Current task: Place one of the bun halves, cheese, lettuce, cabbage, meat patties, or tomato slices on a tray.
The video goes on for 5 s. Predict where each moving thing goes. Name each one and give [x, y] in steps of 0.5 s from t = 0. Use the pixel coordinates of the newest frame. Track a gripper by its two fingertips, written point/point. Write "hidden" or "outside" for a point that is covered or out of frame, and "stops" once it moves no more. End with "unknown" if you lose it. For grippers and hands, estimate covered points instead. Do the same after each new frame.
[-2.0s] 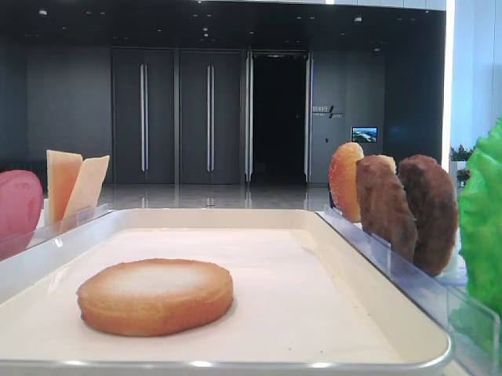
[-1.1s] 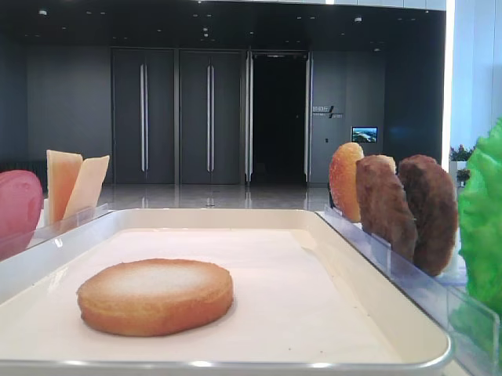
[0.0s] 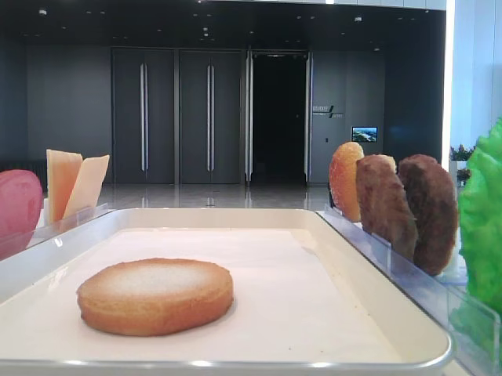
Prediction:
green lettuce leaf: [488, 223] [488, 223] [488, 223] [488, 223] [488, 223] [488, 216] [487, 178] [486, 141] [369, 49] [228, 28] [109, 69]

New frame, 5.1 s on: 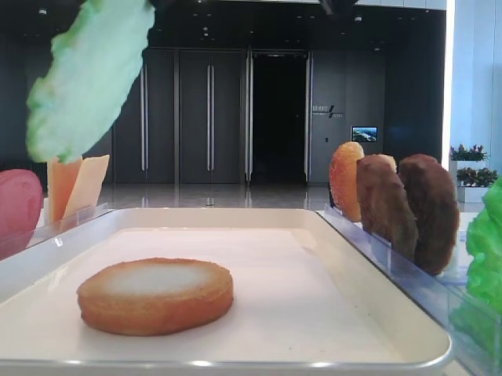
green lettuce leaf: [91, 76] [85, 133] [85, 174] [94, 207] [120, 220] [132, 231] [140, 237] [148, 243] [155, 252] [160, 263] [164, 272]
flat bun half: [155, 297] [155, 297] [155, 297] [155, 297] [155, 297] [155, 297] [159, 297] [163, 296] stops
robot's right gripper: outside [109, 61]/[112, 65] [98, 105]/[101, 108] [120, 136]/[123, 139] [144, 158]/[147, 160] [163, 172]/[166, 174] [181, 184]/[184, 185] [188, 188]/[192, 190] [175, 183]/[224, 205] [223, 202]/[284, 219] [236, 148]/[296, 164]

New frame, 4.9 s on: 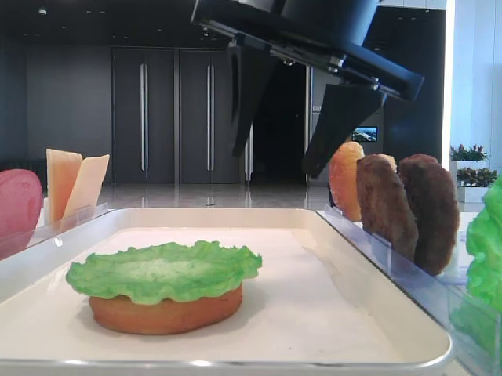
robot's right gripper: [232, 162]/[292, 178] [272, 103]/[332, 112] [302, 66]/[355, 73] [403, 81]/[451, 83] outside outside outside outside outside outside outside

